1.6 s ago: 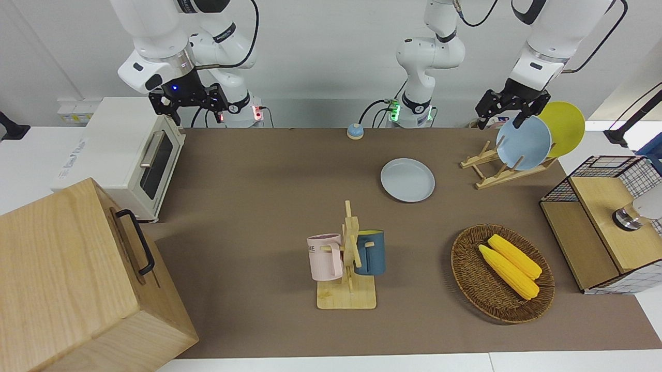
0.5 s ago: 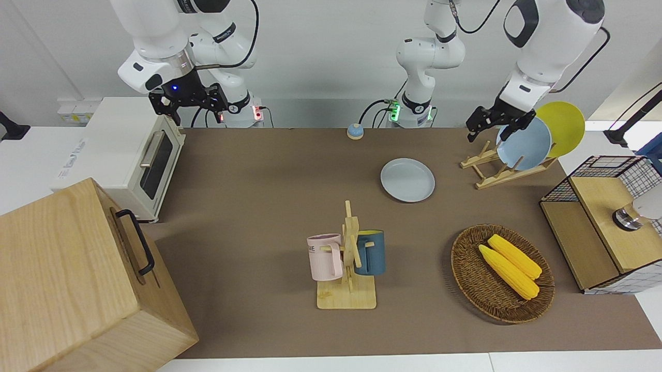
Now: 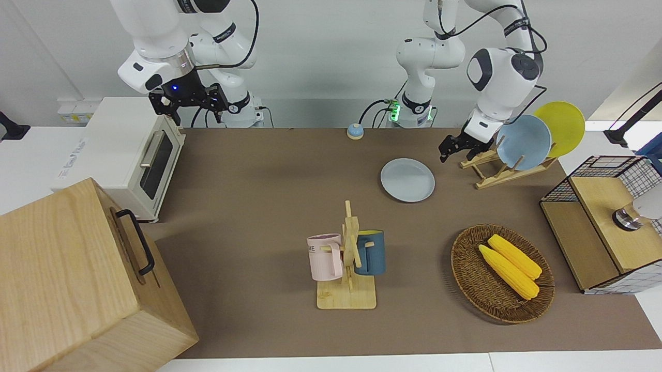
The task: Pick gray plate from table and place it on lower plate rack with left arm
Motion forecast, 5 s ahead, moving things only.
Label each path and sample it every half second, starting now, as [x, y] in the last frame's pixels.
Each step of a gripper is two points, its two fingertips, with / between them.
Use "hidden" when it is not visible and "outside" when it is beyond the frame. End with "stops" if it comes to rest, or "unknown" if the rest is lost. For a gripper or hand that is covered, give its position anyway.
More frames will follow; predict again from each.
gray plate: [408, 180] [408, 180] [408, 180] [407, 180] [407, 182] [407, 182] [407, 183] [409, 181] [413, 173] [438, 159] [462, 145]
robot's left gripper: [444, 160]/[468, 158] [428, 170]/[451, 167] [423, 179]/[444, 175] [426, 181]/[435, 179] [429, 180]/[430, 180] [429, 180]/[430, 180] [430, 180]/[431, 179] [432, 174]/[433, 174] [438, 165]/[439, 165] [465, 147]/[466, 147] [493, 132]/[494, 131]

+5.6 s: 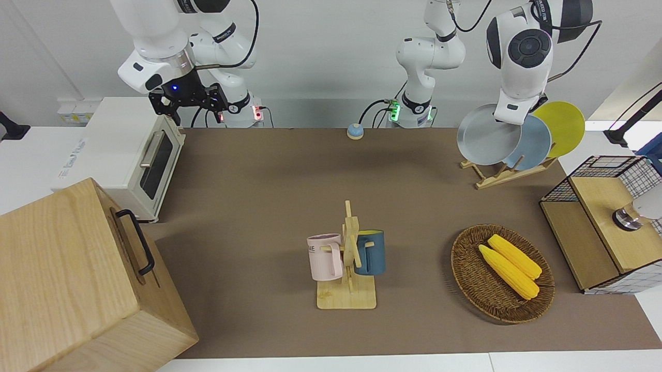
gray plate: [489, 134] [497, 135] [506, 135] [503, 144] [495, 155] stops
robot's left gripper: [518, 118]/[519, 118] [533, 110]/[534, 109] [536, 112]/[537, 112] [524, 124]/[525, 124] [513, 132]/[514, 132] [508, 138]/[512, 135] [498, 145]/[520, 127] [497, 143]/[526, 126] [472, 152]/[502, 139] [458, 146]/[488, 142] [470, 137]/[502, 134]

